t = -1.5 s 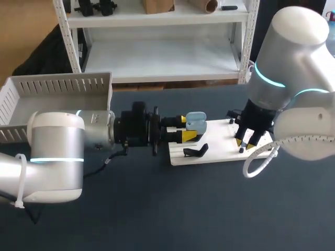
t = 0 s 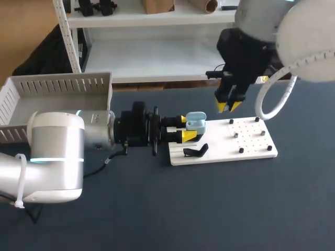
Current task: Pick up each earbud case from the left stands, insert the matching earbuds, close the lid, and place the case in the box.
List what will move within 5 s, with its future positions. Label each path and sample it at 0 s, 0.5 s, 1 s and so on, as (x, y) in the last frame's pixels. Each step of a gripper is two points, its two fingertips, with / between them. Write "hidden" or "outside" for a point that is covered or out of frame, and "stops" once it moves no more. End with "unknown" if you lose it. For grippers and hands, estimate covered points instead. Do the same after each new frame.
light blue earbud: (227, 108) (221, 108) (215, 107) (209, 107) (199, 112) (197, 116) (195, 117) stops
robot's right gripper: (223, 109)/(229, 109) (217, 112)/(224, 111) (210, 110)/(217, 110) (206, 108)/(213, 107) (193, 116)/(200, 115) (194, 116)/(201, 115) (192, 118)/(199, 117) (191, 119)/(197, 119) stops

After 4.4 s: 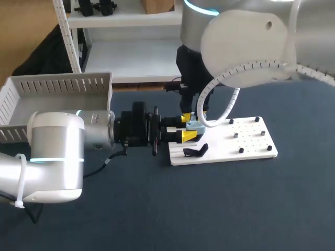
light blue earbud case: (196, 123) (196, 123) (196, 123) (196, 123) (196, 123) (196, 123) (196, 124) (192, 122) (167, 107) (131, 92) (113, 92)
robot's left gripper: (195, 124)/(196, 132) (195, 124)/(196, 132) (195, 124)/(196, 132) (195, 124)/(196, 131) (195, 124)/(196, 132) (195, 124)/(196, 132) (195, 124)/(196, 132) (195, 124)/(196, 132) (166, 105)/(167, 112) (116, 91)/(119, 97) (85, 85)/(89, 89)
robot's right gripper: (190, 120)/(197, 119) (191, 120)/(197, 120) (190, 121)/(197, 120) (190, 122)/(196, 121) (185, 108)/(210, 106) (200, 99)/(234, 101) (202, 114)/(235, 115) (200, 102)/(233, 104) (219, 101)/(250, 104) stops

